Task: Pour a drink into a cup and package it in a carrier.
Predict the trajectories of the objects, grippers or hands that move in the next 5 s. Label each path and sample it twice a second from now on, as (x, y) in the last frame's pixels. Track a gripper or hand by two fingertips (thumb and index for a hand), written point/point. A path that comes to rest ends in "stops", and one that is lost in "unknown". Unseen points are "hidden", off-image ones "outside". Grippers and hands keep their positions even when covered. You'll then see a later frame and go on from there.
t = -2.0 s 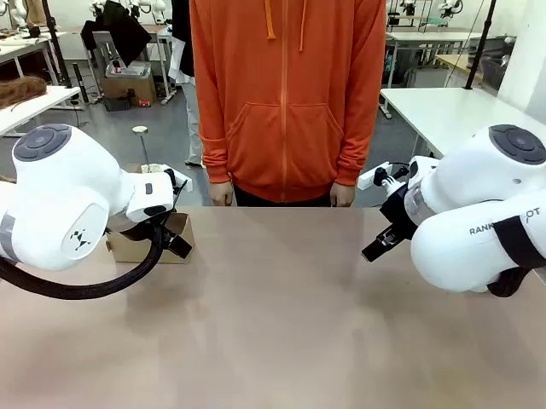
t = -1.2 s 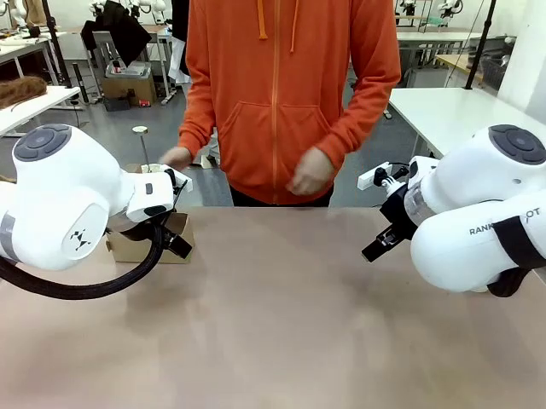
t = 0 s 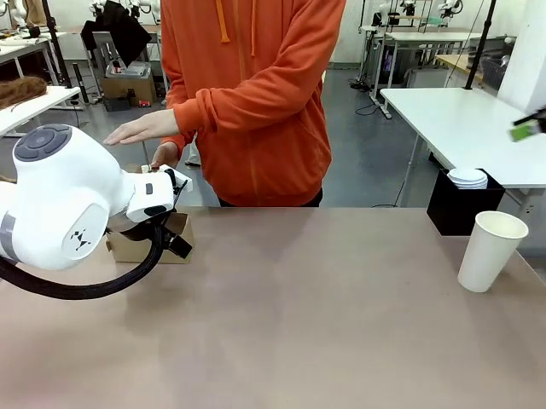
glass French press: (155, 193) (155, 193) (155, 193) (155, 193) (155, 193) (155, 193) (156, 166) (160, 130) (173, 124) (186, 118) (200, 113)
tall white paper cup: (490, 251) (490, 251) (490, 251) (490, 251) (490, 251) (490, 251) (490, 251) (488, 251) (485, 251) (482, 251) (477, 246)
hand on the left: (162, 168)/(153, 170) (162, 168)/(153, 170) (162, 168)/(154, 172) (163, 168)/(154, 172) (163, 168)/(154, 172) (163, 168)/(154, 172) (165, 140)/(159, 152) (169, 102)/(160, 114) (181, 96)/(172, 108) (193, 91)/(184, 102) (204, 86)/(195, 98)
hand on the right: (122, 141)/(104, 142) (125, 152)/(110, 153) (131, 161)/(114, 161) (138, 166)/(119, 166) (141, 169)/(122, 169) (141, 170)/(121, 170) (149, 133)/(132, 128) (154, 95)/(139, 89) (169, 88)/(155, 82) (185, 80)/(171, 75) (202, 74)/(188, 69)
robot's right gripper: (518, 130)/(515, 136) outside outside outside (543, 221)/outside (514, 237)/(519, 260) (506, 241)/(510, 264) (491, 241)/(496, 263) (472, 241)/(476, 262) (460, 239)/(463, 257) (461, 241)/(464, 258)

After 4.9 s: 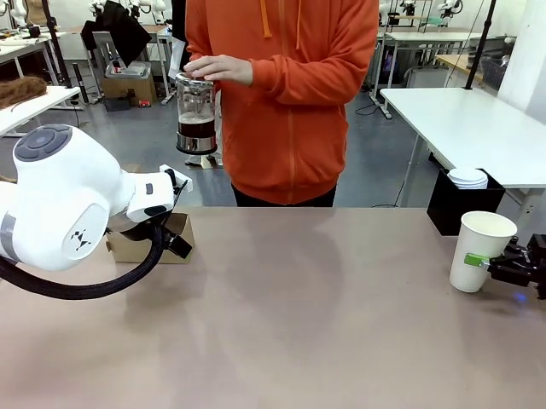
glass French press: (196, 113) (215, 114) (237, 115) (262, 121) (286, 132) (310, 143) (321, 147) (324, 146) (323, 147) (319, 153) (315, 159)
tall white paper cup: (479, 251) (465, 223) (423, 196) (370, 183) (364, 188) (357, 193) stops
hand on the left: (202, 86)/(193, 97) (211, 86)/(203, 102) (226, 85)/(220, 103) (253, 88)/(248, 103) (285, 98)/(279, 111) (317, 109)/(309, 119) (334, 114)/(328, 124) (340, 114)/(336, 124) (337, 116)/(333, 127) (322, 123)/(318, 134) (306, 129)/(302, 142)
hand on the right: (197, 74)/(183, 69) (221, 73)/(208, 67) (244, 67)/(236, 68) (267, 64)/(269, 76) (293, 80)/(302, 92) (318, 95)/(336, 109) (332, 104)/(355, 121) (337, 108)/(360, 127) (335, 111)/(356, 127) (321, 110)/(338, 126) (307, 109)/(321, 124)
robot's right gripper: (461, 241)/(464, 258) (472, 223)/(472, 239) (407, 182)/(403, 192) (353, 176)/(344, 183) (348, 187)/(337, 194) stops

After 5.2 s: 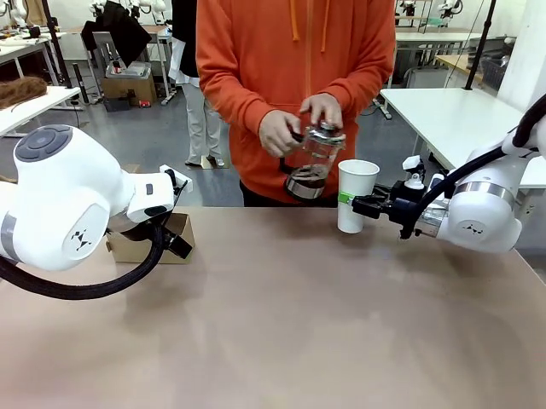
glass French press: (313, 161) (254, 172) (195, 183) (148, 192) stops
hand on the left: (300, 132)/(296, 145) (251, 143)/(244, 153) (201, 155)/(192, 161) (171, 169)/(162, 174) (226, 191)/(219, 197) (285, 199)/(284, 205) (315, 196)/(316, 210) (326, 189)/(326, 219) (336, 183)/(336, 227) (341, 181)/(340, 230) (341, 181)/(341, 231)
hand on the right: (302, 109)/(314, 124) (279, 124)/(286, 140) (255, 139)/(258, 156) (267, 158)/(268, 175) (393, 161)/(411, 168) (448, 159)/(468, 163) (433, 163)/(446, 168) (393, 162)/(405, 171) (353, 161)/(364, 173) (340, 159)/(348, 173) (344, 156)/(348, 171)

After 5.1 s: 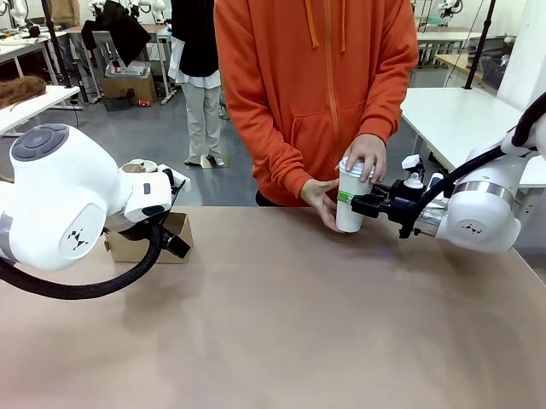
glass French press: (148, 192) (148, 192) (148, 192) (148, 192) (149, 191) (212, 182) (336, 158) (417, 141) hidden (448, 98) hidden
tall white paper cup: (354, 195) (354, 197) (354, 197) (354, 197) (354, 195) (368, 155) (383, 127) (393, 114) stops
white plastic cup lid: (358, 166) (359, 169) (359, 169) (359, 169) (359, 167) (373, 118) (390, 83) (400, 65) stops
hand on the left: (341, 181)/(341, 231) (341, 181)/(338, 230) (299, 188)/(317, 204) (177, 169)/(165, 171) (159, 161)/(146, 164) (216, 150)/(204, 157) outside outside outside (445, 78)/(447, 87) (454, 81)/(456, 90)
hand on the right: (345, 156)/(348, 170) (340, 159)/(347, 171) (358, 147)/(375, 163) outside outside outside outside outside outside outside outside
robot's left gripper: (186, 255)/(157, 236) (186, 255)/(157, 236) (186, 255)/(157, 236) (186, 255)/(157, 236) (186, 255)/(157, 236) (186, 255)/(157, 236) (186, 255)/(158, 236) (186, 255)/(158, 236) (186, 255)/(158, 236) (186, 255)/(157, 236) (173, 222)/(139, 208)
robot's right gripper: (348, 187)/(338, 195) (348, 188)/(338, 196) (348, 189)/(338, 197) (348, 189)/(338, 197) (348, 189)/(338, 197) (356, 151)/(346, 160) (378, 103)/(367, 109) stops

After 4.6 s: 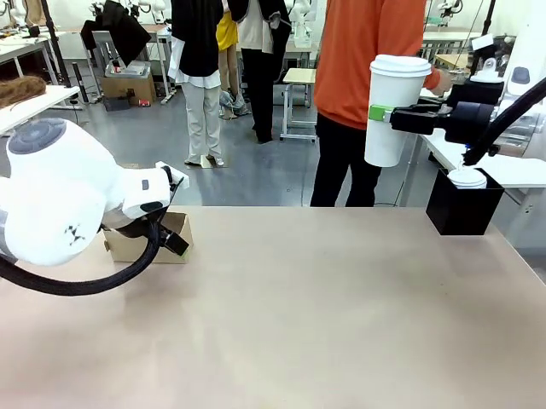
brown cardboard cup carrier: (148, 232) (148, 232) (148, 232) (148, 232) (148, 232) (148, 232) (146, 224) (158, 216) (223, 221) (265, 262) (276, 275)
white lidded coffee cup: hidden (122, 219) (122, 219) (122, 219) (122, 219) (122, 219) (119, 210) (130, 201) (194, 206) (237, 250) (250, 262)
hand on the left: (448, 78)/(450, 87) (456, 82)/(457, 90) (455, 84)/(456, 92) (446, 92)/(448, 100) (376, 109)/(374, 115) (306, 126)/(300, 130) (277, 131)/(273, 136) (255, 138)/(252, 143) (260, 149)/(258, 154) outside (229, 202)/(224, 209)
hand on the right: outside outside outside outside outside (366, 118)/(369, 124) (346, 130)/(348, 135) (332, 143)/(334, 148) (342, 161)/(341, 167) (343, 170)/(341, 175) (337, 182)/(335, 188)
robot's left gripper: (184, 254)/(156, 235) (167, 210)/(131, 198) (141, 178)/(100, 171) (137, 188)/(125, 186) (134, 179)/(132, 179) (139, 181)/(138, 181) (139, 181)/(138, 181) (142, 154)/(141, 154) (214, 158)/(213, 158) (266, 208)/(265, 208) (280, 220)/(278, 220)

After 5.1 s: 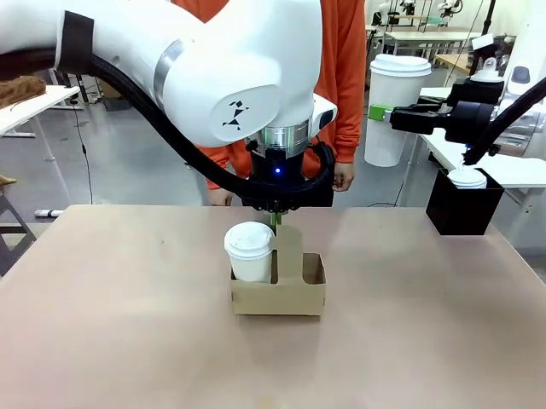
tall white paper cup: (393, 114) (393, 114) (393, 114) (380, 131) (364, 163) (354, 189) (350, 196) (332, 204) (316, 218) (313, 231) (311, 244)
white plastic cup lid: (401, 66) (401, 66) (401, 66) (386, 83) (368, 119) (357, 150) (353, 159) (338, 167) (322, 182) (317, 195) (313, 208)
hand on the left: (229, 202)/(224, 209) (231, 204)/(224, 210) (239, 203)/(233, 209) (247, 202)/(241, 208) stops
hand on the right: (335, 185)/(334, 190) (337, 196)/(334, 202) (349, 203)/(353, 209) (356, 203)/(360, 208) (368, 200)/(371, 205) outside outside outside outside outside outside
robot's left gripper: (280, 221)/(279, 221) (280, 230)/(279, 230) (286, 228)/(277, 228) (294, 220)/(272, 220) (296, 189)/(255, 188) (228, 185)/(199, 173) (228, 187)/(200, 174) (199, 199)/(184, 181) (165, 211)/(156, 185) (156, 225)/(153, 198) (154, 223)/(151, 195)
robot's right gripper: (381, 104)/(370, 111) (381, 104)/(370, 111) (381, 104)/(370, 111) (376, 110)/(366, 117) (345, 154)/(347, 163) (332, 184)/(342, 201) (331, 186)/(341, 203) (308, 191)/(323, 210) (294, 209)/(310, 226) (291, 221)/(308, 238) (288, 234)/(306, 250)

